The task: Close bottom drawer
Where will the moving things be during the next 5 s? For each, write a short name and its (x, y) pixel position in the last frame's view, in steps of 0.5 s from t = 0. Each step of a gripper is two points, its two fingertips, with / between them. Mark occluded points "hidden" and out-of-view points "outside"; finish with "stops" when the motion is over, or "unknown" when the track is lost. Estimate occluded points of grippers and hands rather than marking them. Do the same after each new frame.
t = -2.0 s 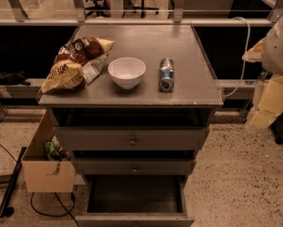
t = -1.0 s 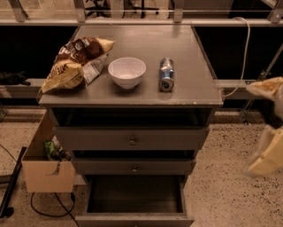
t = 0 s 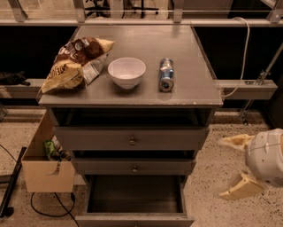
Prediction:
white gripper with yellow fingers: (219, 142)/(217, 195) (213, 164)/(213, 182) (211, 172)/(211, 178) (203, 182)/(202, 189) (194, 190)/(194, 196) (191, 192)/(191, 198) (191, 192)/(191, 197) (186, 195)/(186, 200) (184, 197)/(184, 201) (182, 198)/(182, 202) (179, 209)/(179, 213)

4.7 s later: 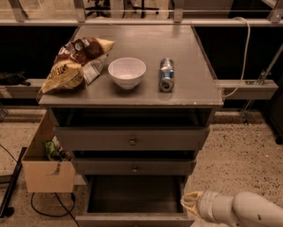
gray drawer with round knob: (135, 201) (135, 201) (135, 201) (135, 201) (135, 201) (135, 201) (135, 201) (135, 201) (135, 201) (135, 199) (136, 193)
white gripper with yellow fingers: (181, 199)/(181, 203) (178, 214)/(178, 218) (176, 221)/(176, 225) (174, 224)/(174, 225) (170, 225)/(170, 225) (166, 225)/(167, 225) (165, 225)/(166, 225) (165, 225)/(166, 225) (165, 224)/(166, 225) (166, 220)/(166, 225) (168, 213)/(164, 225)

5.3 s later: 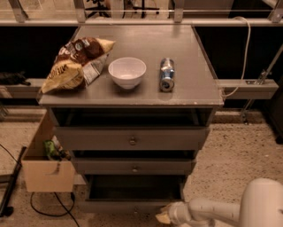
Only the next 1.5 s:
gray drawer with round knob: (136, 191) (136, 188) (136, 186) (137, 182)
white gripper with yellow fingers: (161, 209)/(156, 216) (160, 206)/(158, 210) (159, 205)/(159, 208) (164, 198)/(154, 217)

